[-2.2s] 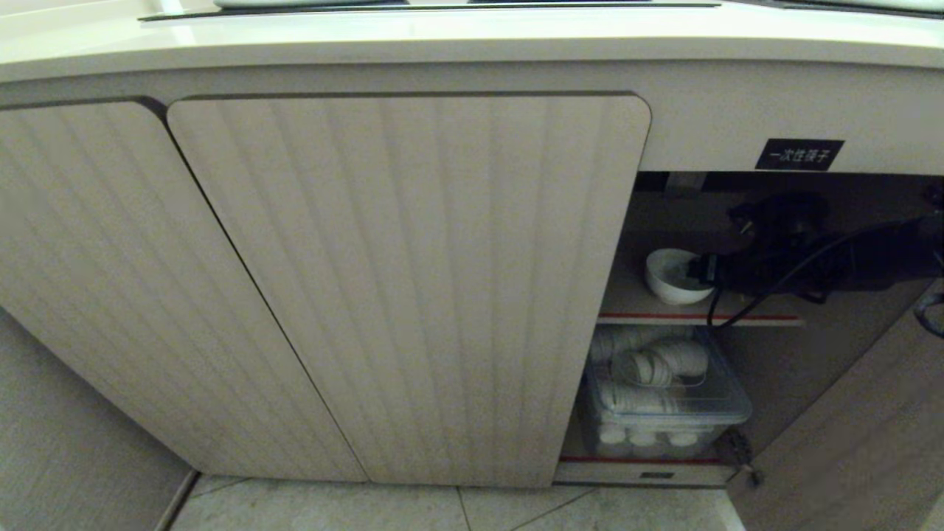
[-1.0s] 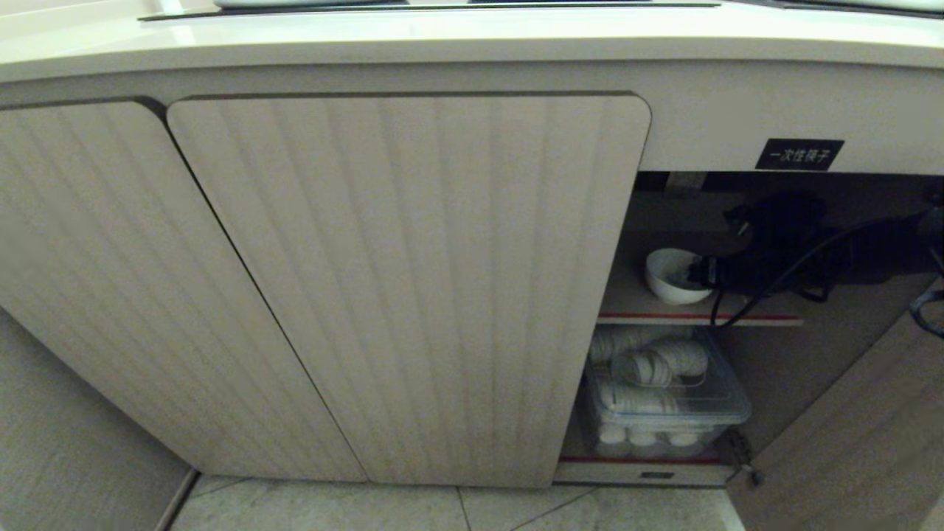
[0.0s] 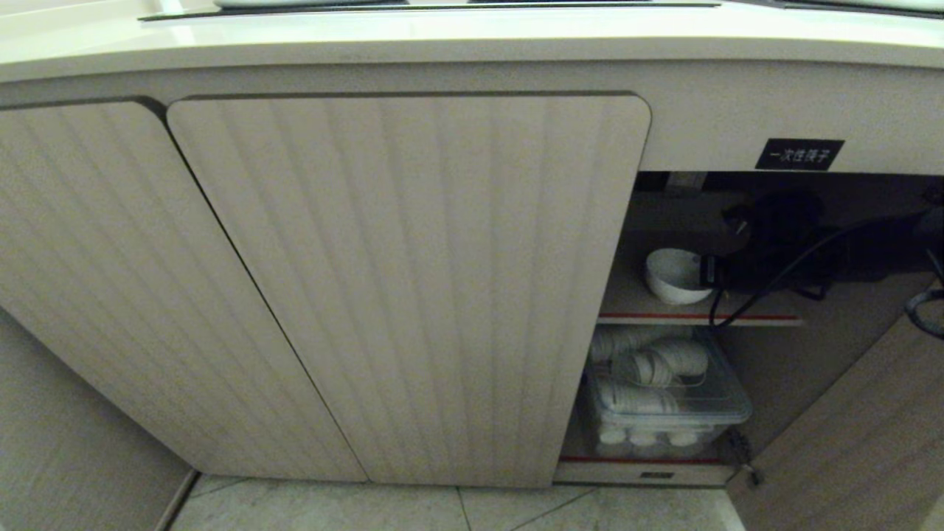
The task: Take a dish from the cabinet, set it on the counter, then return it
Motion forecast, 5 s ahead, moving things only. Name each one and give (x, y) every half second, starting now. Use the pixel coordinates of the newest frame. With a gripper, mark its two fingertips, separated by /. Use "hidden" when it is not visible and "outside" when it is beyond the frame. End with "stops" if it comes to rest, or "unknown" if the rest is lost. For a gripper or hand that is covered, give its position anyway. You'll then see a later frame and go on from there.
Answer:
small white bowl: (680, 276) (682, 275) (683, 279) (682, 281) (682, 283) (681, 282) (686, 293) (695, 314) (703, 335) (723, 376) (746, 435)
robot's right gripper: (692, 281)/(706, 283) (695, 282)/(701, 283) (697, 290)/(702, 290) (698, 288)/(704, 289) (698, 284)/(704, 285) (700, 284)/(705, 285) (699, 294)/(705, 296) (714, 311)/(720, 312) (725, 332)/(732, 333) (740, 374)/(747, 375) (762, 426)/(770, 427)

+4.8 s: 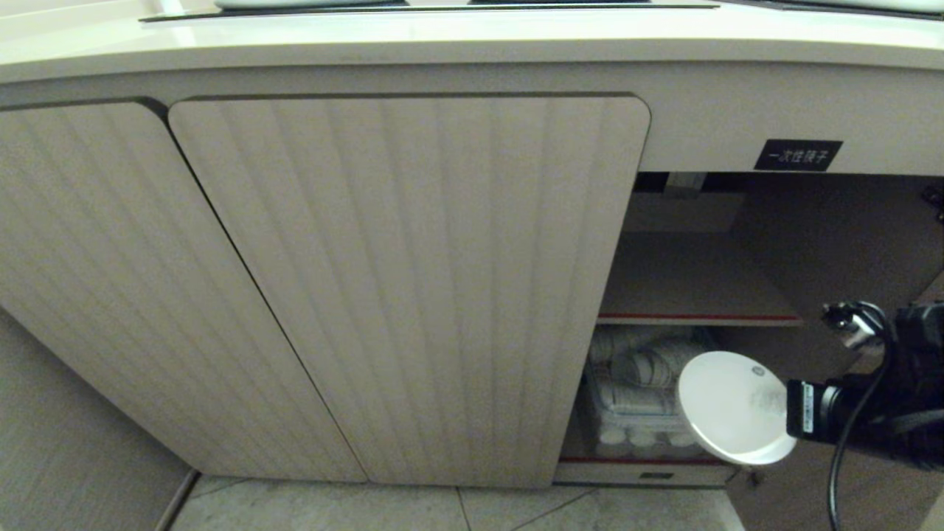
small white bowl: (739, 409) (753, 466) (764, 516) stops
robot's right gripper: (755, 402)/(762, 403) (771, 458)/(778, 458) (779, 507)/(786, 507) (783, 516)/(790, 516) (781, 504)/(788, 503) stops

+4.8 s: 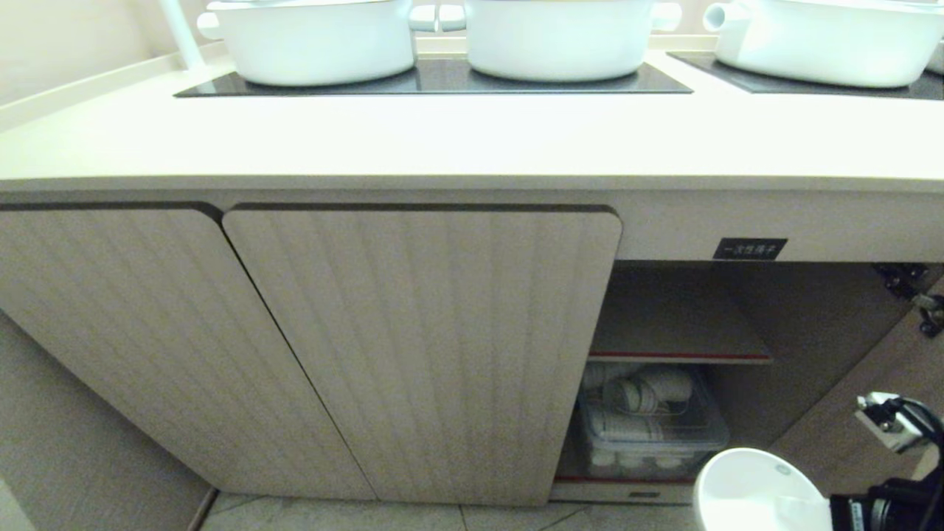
small white bowl: (765, 510) (766, 509) (769, 509) (770, 510) (769, 507) (766, 497) stops
robot's right gripper: (782, 503)/(790, 503) (781, 500)/(789, 500) (785, 500)/(793, 500) (787, 501)/(795, 502) (786, 500)/(794, 500) (783, 487)/(792, 487) (781, 479)/(789, 479) stops

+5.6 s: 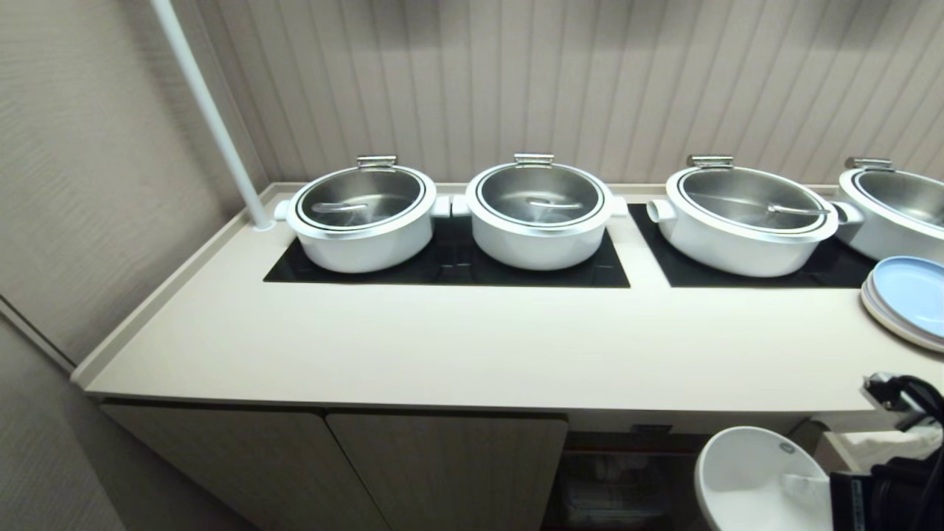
small white bowl: (767, 491) (767, 487) (768, 468) (758, 428) (724, 384) (674, 361) (650, 356) (638, 356) (628, 348) (624, 343) (621, 341)
robot's right gripper: (785, 481)/(793, 481) (785, 478)/(793, 478) (789, 471)/(797, 472) (783, 419)/(792, 421) (746, 387)/(753, 389) (693, 365)/(700, 367) (672, 368)/(678, 370) (658, 364)/(664, 366) (644, 352)/(650, 354) stops

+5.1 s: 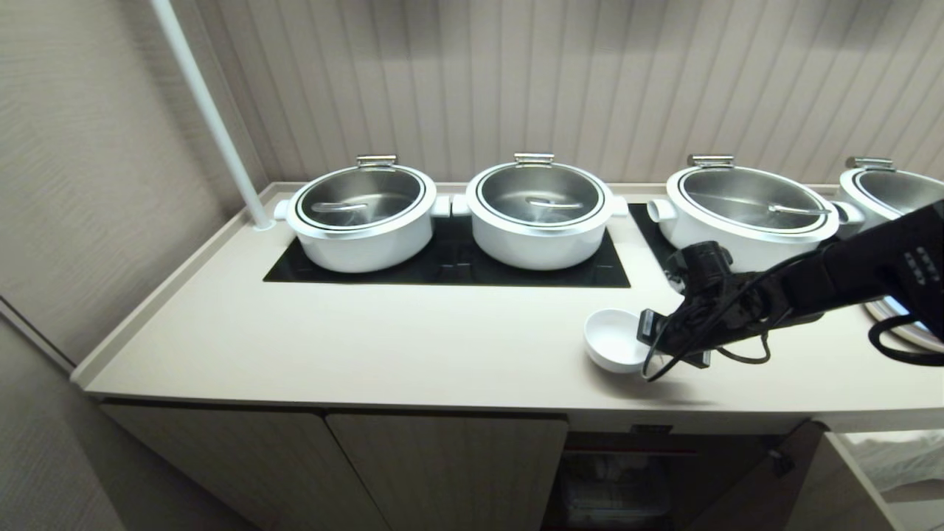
robot's right gripper: (640, 350)/(646, 352) (640, 348)/(645, 350) (639, 349)/(645, 351) (639, 348)/(645, 351) (626, 342)/(655, 353) (620, 337)/(664, 354) (612, 333)/(663, 352) (619, 321)/(674, 335) (617, 305)/(675, 317) (624, 302)/(679, 310) (656, 306)/(662, 307)

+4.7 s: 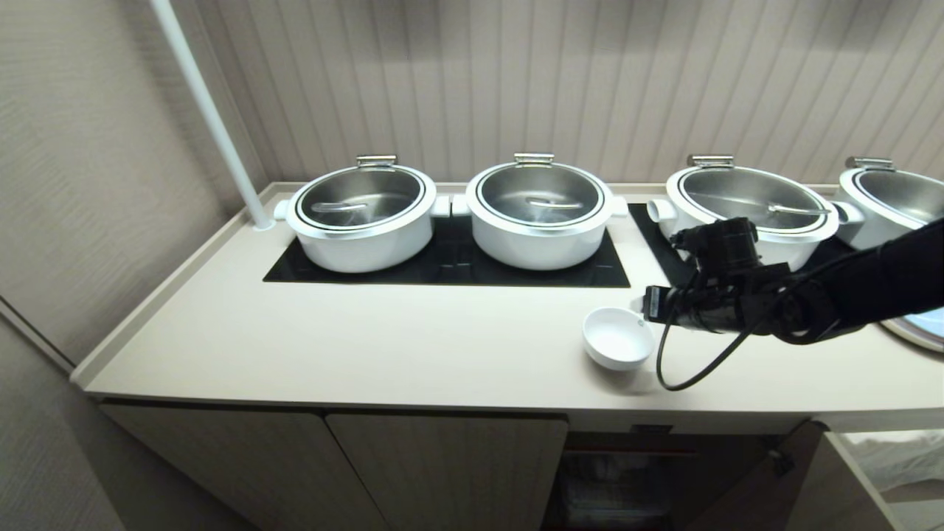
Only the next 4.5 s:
robot's right gripper: (633, 307)/(674, 312) (662, 302)/(664, 302) (689, 320)/(691, 320) (736, 357)/(739, 357) (770, 408)/(773, 408) (800, 468)/(803, 467) (839, 515)/(842, 515) outside outside outside

